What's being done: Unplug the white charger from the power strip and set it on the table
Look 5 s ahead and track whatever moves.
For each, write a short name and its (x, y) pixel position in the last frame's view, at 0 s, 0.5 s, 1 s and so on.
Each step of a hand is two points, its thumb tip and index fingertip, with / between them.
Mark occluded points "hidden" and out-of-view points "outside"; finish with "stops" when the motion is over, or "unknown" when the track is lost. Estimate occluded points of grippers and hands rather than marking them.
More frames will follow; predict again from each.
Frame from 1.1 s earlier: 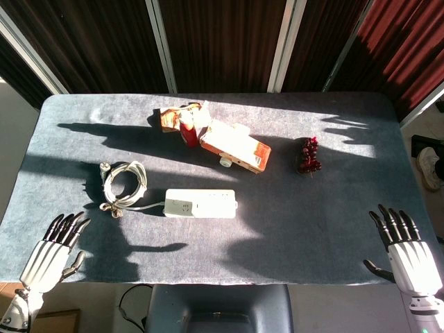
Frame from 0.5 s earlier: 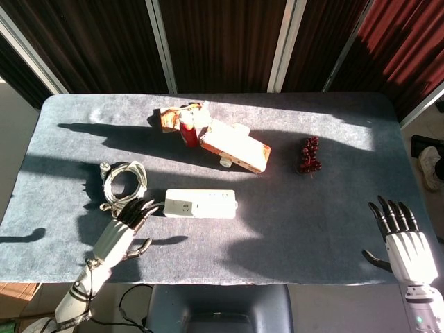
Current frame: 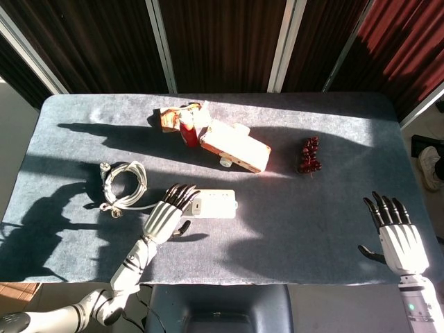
white charger: (201, 206) (201, 206) (200, 206) (200, 208) (201, 209) (201, 211) (198, 210) (172, 210) (122, 215) (118, 221) (109, 222)
left hand: (189, 221)/(200, 191) (199, 222)/(212, 194) (198, 218)/(209, 192) (198, 219)/(207, 196) (200, 220)/(208, 199) (201, 221)/(209, 200) (199, 220)/(207, 198) (174, 219)/(181, 195) (127, 226)/(130, 199) (122, 233)/(122, 203) (109, 232)/(105, 202)
right hand: (359, 246)/(364, 198) (357, 249)/(361, 201) (356, 251)/(359, 202) (334, 247)/(332, 203) (283, 234)/(271, 205) (244, 229)/(229, 207) (235, 230)/(220, 208) (250, 226)/(235, 201) (283, 219)/(268, 189) (306, 227)/(292, 195) (327, 235)/(318, 196)

